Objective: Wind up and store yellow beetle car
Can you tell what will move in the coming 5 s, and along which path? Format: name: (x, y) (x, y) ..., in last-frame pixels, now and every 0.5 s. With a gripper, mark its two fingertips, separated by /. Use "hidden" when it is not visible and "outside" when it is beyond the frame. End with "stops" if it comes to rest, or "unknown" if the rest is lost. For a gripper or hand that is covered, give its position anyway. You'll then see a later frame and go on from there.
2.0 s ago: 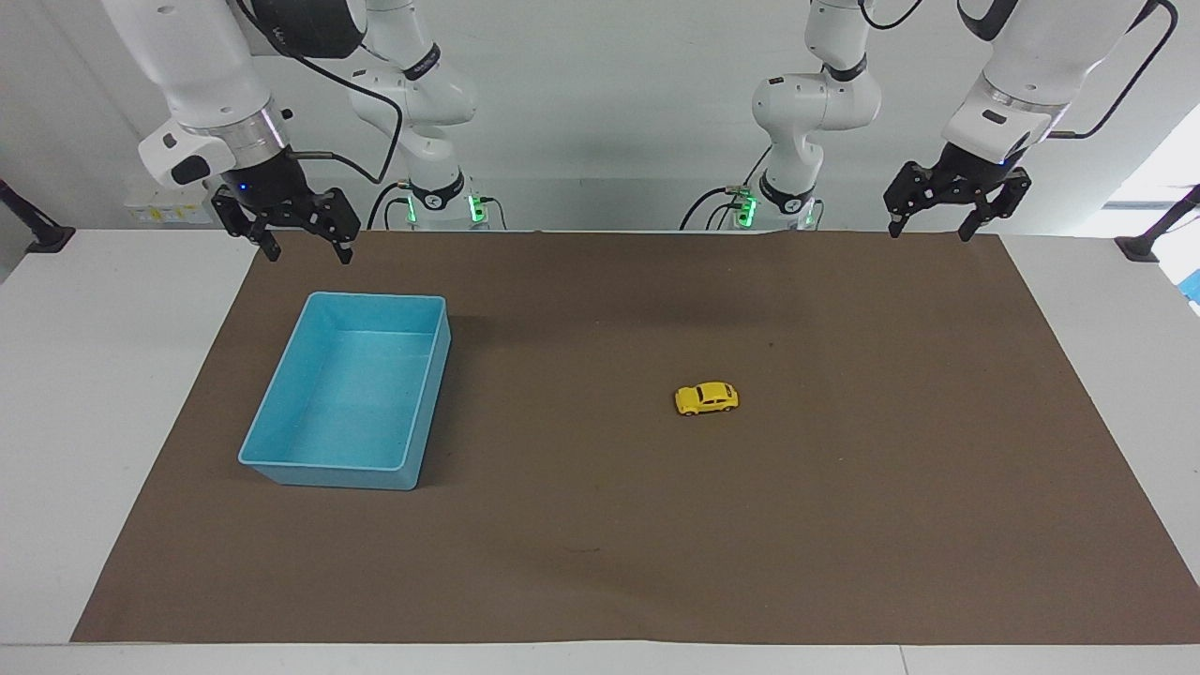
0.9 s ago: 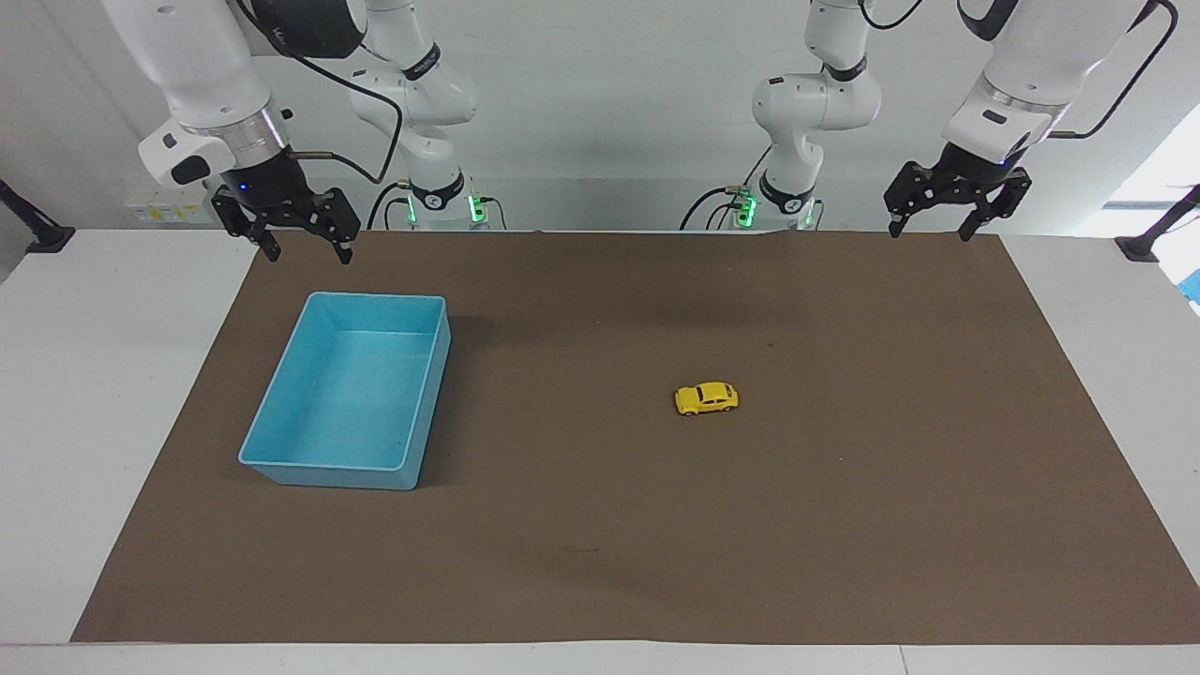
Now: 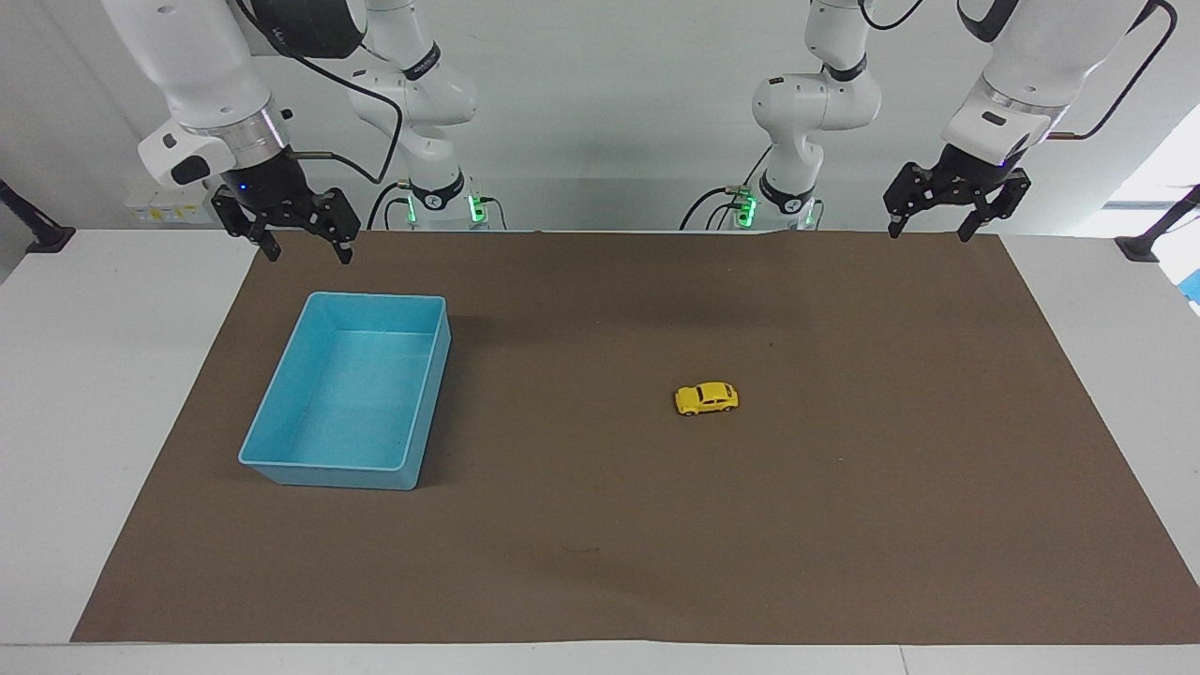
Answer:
robot's left gripper: (897, 233)/(962, 236) (892, 251)/(956, 252) (891, 266)/(954, 267) (881, 300)/(938, 292) (876, 332)/(916, 307) (861, 352)/(880, 313) (822, 397)/(810, 350) (789, 414)/(758, 372) (737, 413)/(708, 373) (729, 414)/(703, 375) (725, 419)/(701, 382)

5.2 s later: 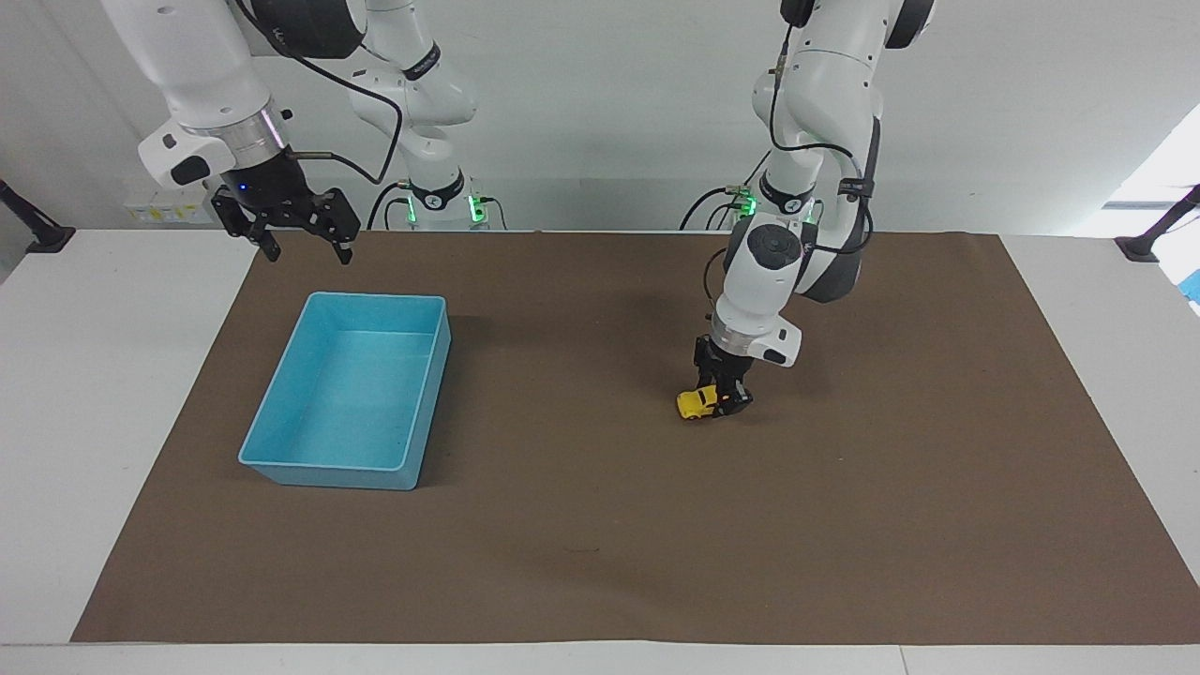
yellow toy beetle car: (707, 399) (727, 402) (750, 403) (781, 401) (717, 407) (575, 419) (469, 428) stops
robot's left gripper: (719, 417)/(704, 392) (717, 416)/(710, 396) (754, 416)/(745, 396) (793, 415)/(784, 396) (807, 429)/(789, 390) (817, 433)/(796, 389) (826, 437)/(803, 393) (839, 441)/(814, 397) (859, 431)/(840, 386) (889, 414)/(881, 372) (900, 403)/(917, 369)
robot's right gripper: (277, 256)/(344, 259) (277, 256)/(344, 259) (277, 256)/(344, 259) (277, 256)/(344, 259) (277, 256)/(344, 259) (277, 256)/(344, 259) (277, 256)/(344, 259) (281, 254)/(348, 256) (290, 257)/(356, 257) (306, 296)/(371, 298) (349, 334)/(406, 346)

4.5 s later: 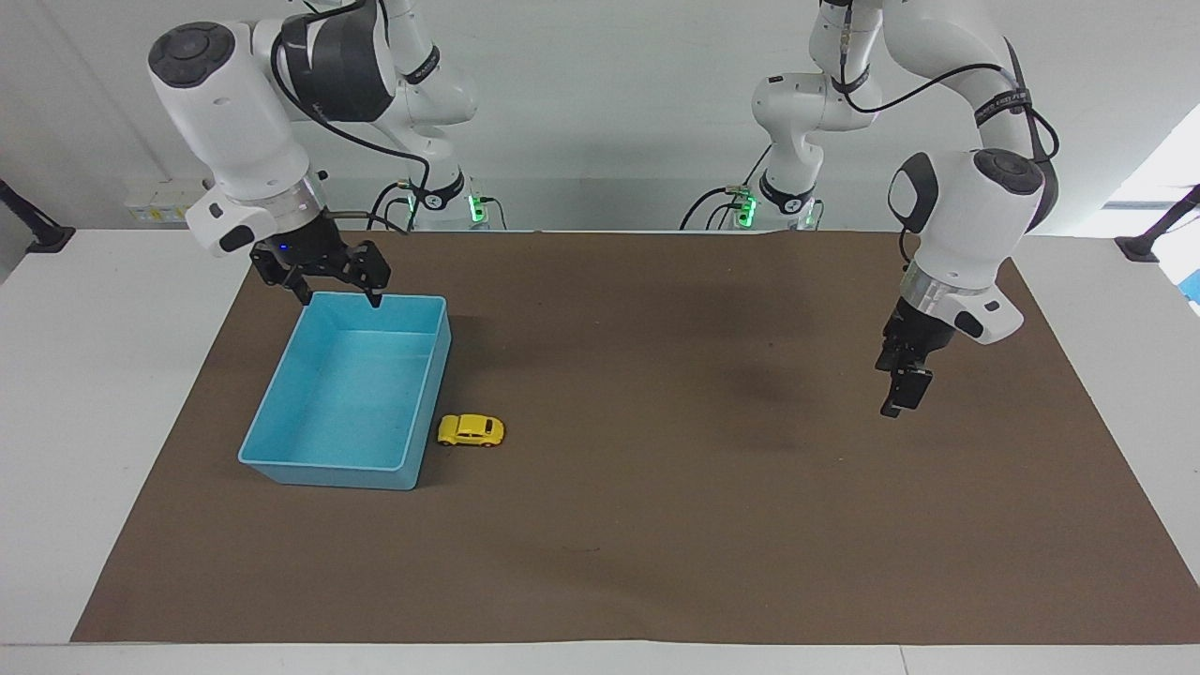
yellow toy beetle car: (471, 429) (471, 429) (471, 429) (471, 429) (471, 429) (471, 429) (471, 429) (472, 429) (482, 426) (493, 409) (488, 373)
robot's left gripper: (891, 413)/(884, 371) (899, 402)/(918, 369) (887, 380)/(930, 360) (884, 334)/(940, 326) (894, 290)/(956, 288) (901, 249)/(966, 248) (907, 254)/(975, 257) stops
robot's right gripper: (309, 299)/(374, 301) (353, 335)/(409, 349) (403, 356)/(443, 386) (447, 369)/(471, 410) (460, 381)/(467, 426) (470, 399)/(469, 445) (471, 404)/(469, 449) (466, 412)/(463, 451) (492, 417)/(492, 440) (497, 402)/(498, 425) (495, 363)/(499, 386)

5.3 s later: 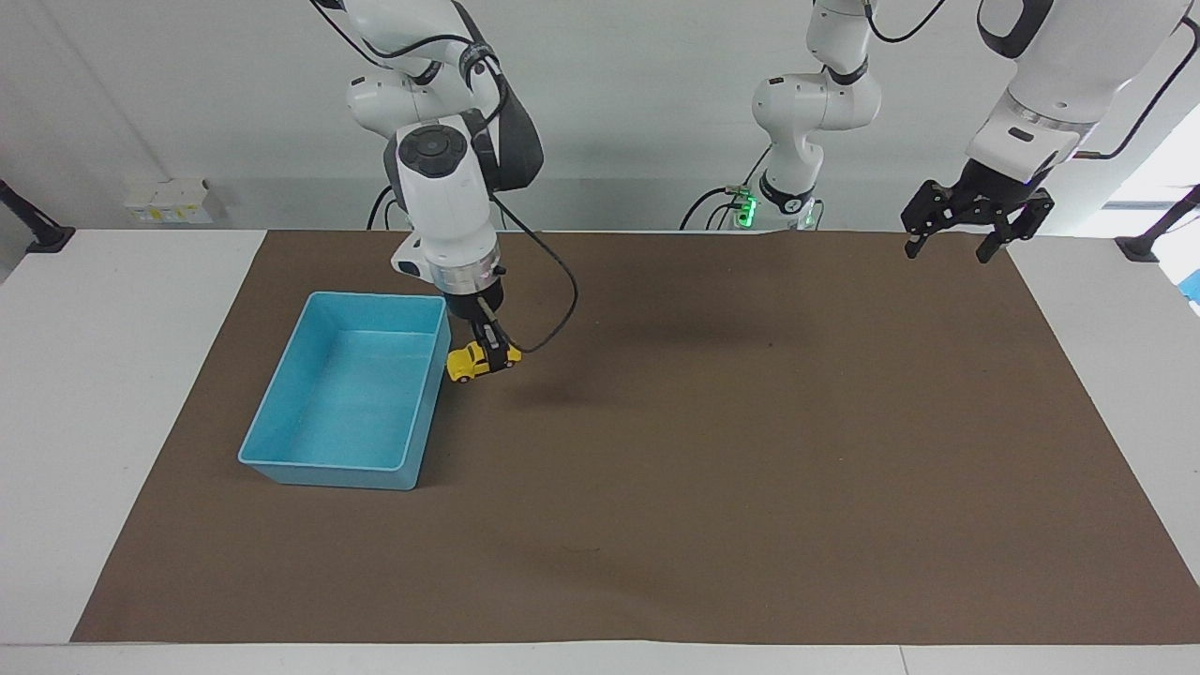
yellow toy beetle car: (484, 358) (451, 349) (388, 357) (361, 364) (365, 372) (376, 377) stops
robot's right gripper: (486, 347)/(496, 368) (454, 334)/(474, 350) (380, 342)/(404, 351) (352, 347)/(380, 349) (357, 362)/(383, 363) (367, 369)/(392, 369) (353, 369)/(398, 370) (323, 364)/(377, 364) (286, 337)/(347, 339) (276, 290)/(340, 295) (264, 257)/(330, 262)

